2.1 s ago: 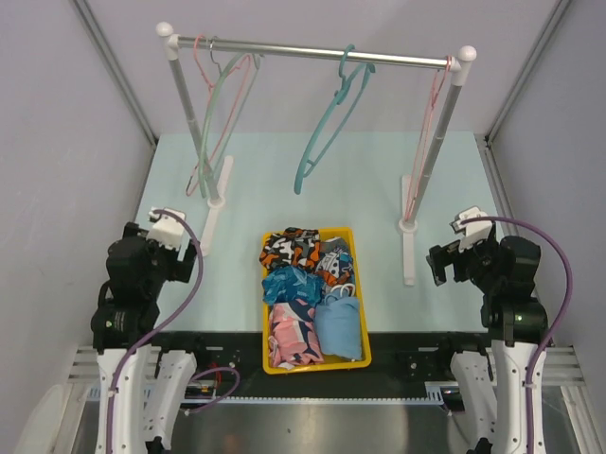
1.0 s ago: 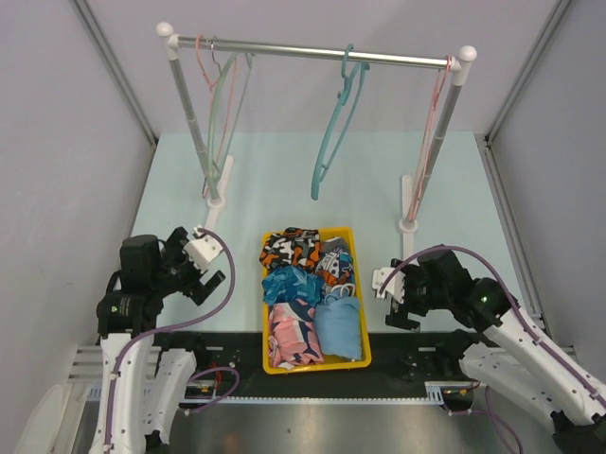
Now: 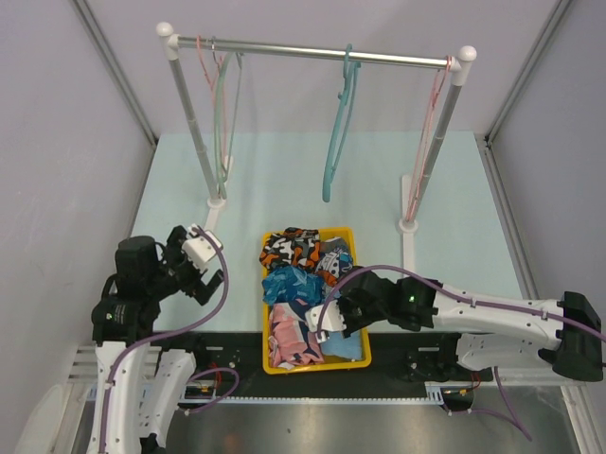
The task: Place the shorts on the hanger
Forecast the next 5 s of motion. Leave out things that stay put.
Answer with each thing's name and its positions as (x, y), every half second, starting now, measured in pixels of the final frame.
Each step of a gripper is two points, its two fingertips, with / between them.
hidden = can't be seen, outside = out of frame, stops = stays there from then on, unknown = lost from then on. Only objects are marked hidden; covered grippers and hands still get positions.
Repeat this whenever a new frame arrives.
light blue shorts: (338, 327) (335, 318) (328, 298) (308, 267) (303, 272) (299, 277) (302, 272) (305, 268) (312, 271) (320, 278) (320, 285)
robot's left gripper: (199, 248)/(224, 276) (206, 240)/(229, 271) (219, 232)/(238, 268) (252, 252)/(261, 291) (270, 271)/(270, 271) (281, 260)/(281, 260) (290, 253)/(291, 254) (287, 261)/(288, 261) (280, 245)/(292, 251) (251, 208)/(265, 246) (274, 224)/(276, 265)
robot's right gripper: (339, 314)/(339, 314) (332, 286)/(332, 286) (321, 243)/(321, 243) (308, 217)/(308, 217) (324, 222)/(324, 222) (329, 267)/(339, 225) (283, 336)/(266, 301) (276, 304)/(257, 280) (280, 264)/(279, 263) (328, 234)/(328, 232) (310, 254)/(310, 253)

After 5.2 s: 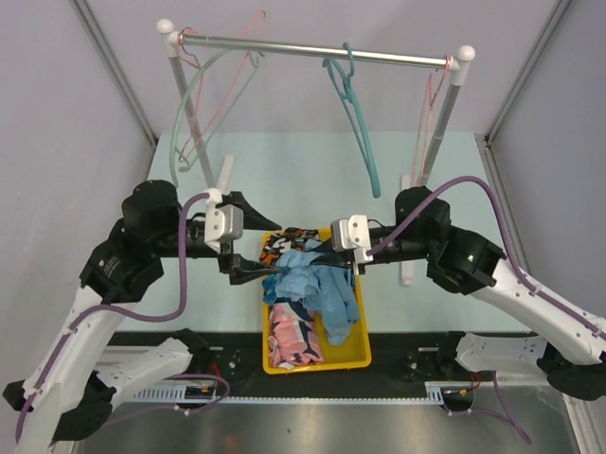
light blue shorts: (320, 288) (318, 288) (320, 284) (319, 280) (316, 280) (311, 278) (317, 277) (321, 276) (319, 257) (309, 237) (308, 266)
robot's left gripper: (282, 230)/(283, 269) (295, 253)/(295, 253) (305, 235)/(305, 235) (296, 229)/(296, 229) (289, 234)/(289, 234) (269, 223)/(269, 223) (235, 228)/(255, 261) (258, 267)/(265, 307) (271, 253)/(271, 253) (224, 200)/(225, 200) (257, 238)/(257, 238)
robot's right gripper: (305, 257)/(305, 255) (308, 262)/(307, 250) (332, 290)/(332, 253) (317, 347)/(301, 320) (316, 332)/(307, 318) (307, 247)/(307, 245) (349, 218)/(350, 215) (334, 229)/(334, 226) (334, 214)/(335, 211) (363, 161)/(365, 157) (343, 238)/(343, 235)

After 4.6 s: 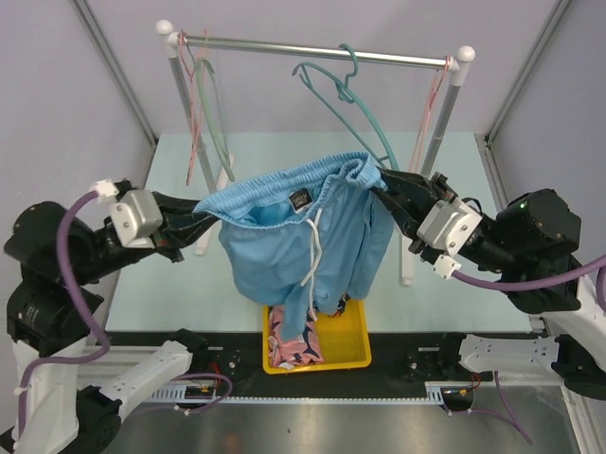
light blue shorts: (305, 232) (309, 280) (312, 298) stops
pink wire hanger: (423, 142) (420, 140) (425, 142) (421, 141) (419, 141) (422, 141) (420, 141) (410, 136) (364, 129) (338, 126) (357, 115)
robot's left gripper: (231, 203)/(231, 203) (261, 257)/(261, 258) (262, 281)/(266, 294) (256, 251)/(264, 287) (258, 239)/(269, 276) (257, 232)/(270, 269) (254, 229)/(268, 267) (253, 229)/(268, 266) (253, 228)/(268, 265) stops
robot's right gripper: (361, 168)/(363, 165) (338, 260)/(339, 258) (340, 295)/(342, 272) (368, 308)/(364, 261) (405, 230)/(427, 203) (434, 144)/(455, 145) (422, 131)/(439, 133) (415, 124)/(415, 124) (370, 123)/(370, 123) (334, 120)/(334, 120) (366, 109)/(366, 109)

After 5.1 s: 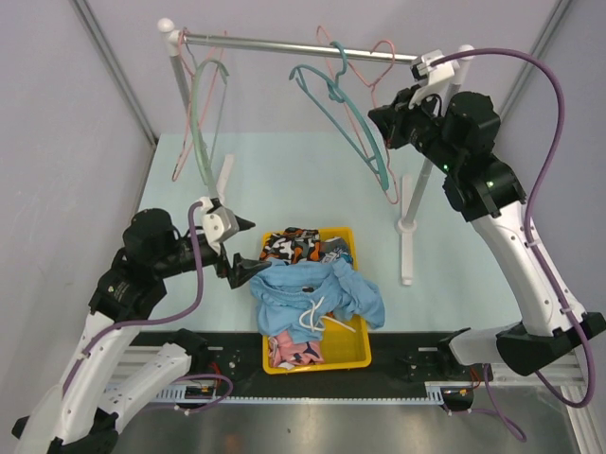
pink wire hanger: (365, 112) (411, 170) (438, 249) (419, 270) (384, 276) (372, 277) (363, 276) (353, 275) (351, 274) (343, 271) (330, 266)
robot's left gripper: (257, 226)/(272, 261) (260, 226)/(275, 260) (261, 230)/(278, 261) (258, 239)/(272, 267) (253, 252)/(264, 270) (251, 260)/(258, 274) (258, 276)/(258, 276) (247, 260)/(253, 291) (251, 267)/(254, 286) (259, 272)/(259, 272) (259, 270)/(259, 270)
robot's right gripper: (374, 111)/(374, 111) (416, 162)/(416, 162) (441, 249)/(441, 249) (431, 269)/(431, 269) (386, 276)/(386, 276) (374, 274)/(374, 274) (367, 273)/(367, 273) (356, 274)/(356, 274) (356, 273)/(356, 273) (345, 268)/(345, 268) (325, 257)/(325, 257)

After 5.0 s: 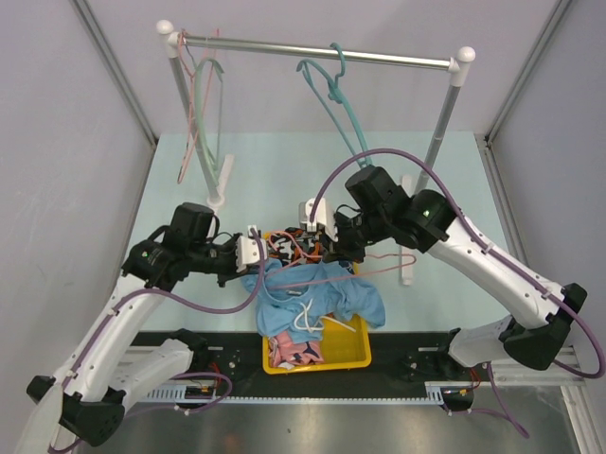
pink wire hanger: (329, 266) (345, 262) (327, 262) (324, 272) (322, 273) (320, 271) (315, 295) (314, 315) (314, 317) (315, 311) (316, 304)
robot's left gripper: (260, 271)/(260, 271) (260, 259)/(260, 259) (263, 254)/(263, 254) (245, 247)/(250, 276) (241, 263)/(240, 290) (256, 276)/(256, 278) (251, 287)/(251, 288) (251, 294)/(251, 295) (251, 295)/(251, 295) (251, 291)/(251, 292) (252, 289)/(252, 290)
robot's right gripper: (324, 258)/(324, 258) (348, 255)/(348, 255) (323, 255)/(323, 255) (321, 266)/(321, 266) (321, 267)/(321, 267) (316, 263)/(316, 263) (344, 268)/(355, 224) (329, 269)/(337, 244) (318, 269)/(323, 242) (339, 261)/(339, 261) (361, 259)/(364, 248)

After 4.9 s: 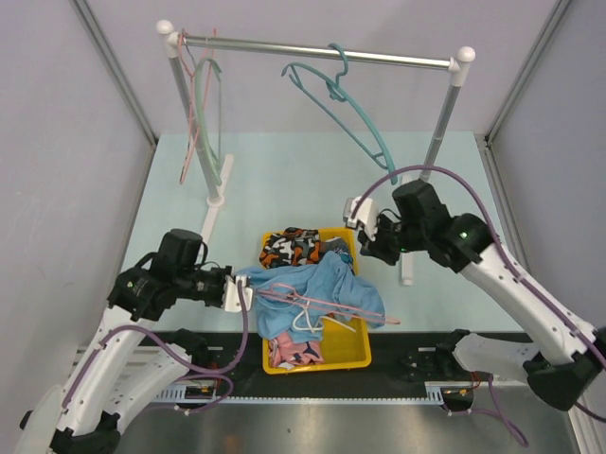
pink wire hanger: (316, 304) (316, 304) (318, 298) (324, 290) (322, 278) (318, 266) (318, 264) (319, 269) (316, 266) (308, 269) (311, 266)
robot's left gripper: (252, 289)/(252, 290) (253, 289)/(252, 290) (252, 288)/(252, 289) (256, 285)/(256, 285) (257, 277)/(257, 278) (253, 270)/(253, 271) (247, 273)/(247, 273) (243, 270)/(243, 271) (246, 266)/(246, 267) (256, 264)/(256, 265) (263, 262)/(263, 263)
robot's right gripper: (361, 252)/(361, 252) (335, 278)/(344, 254) (334, 266)/(334, 266) (368, 256)/(368, 256) (393, 272)/(393, 271) (407, 275)/(407, 274) (409, 274)/(409, 274) (405, 266)/(405, 265) (401, 265)/(402, 264) (393, 275)/(400, 243) (360, 281)/(363, 248)

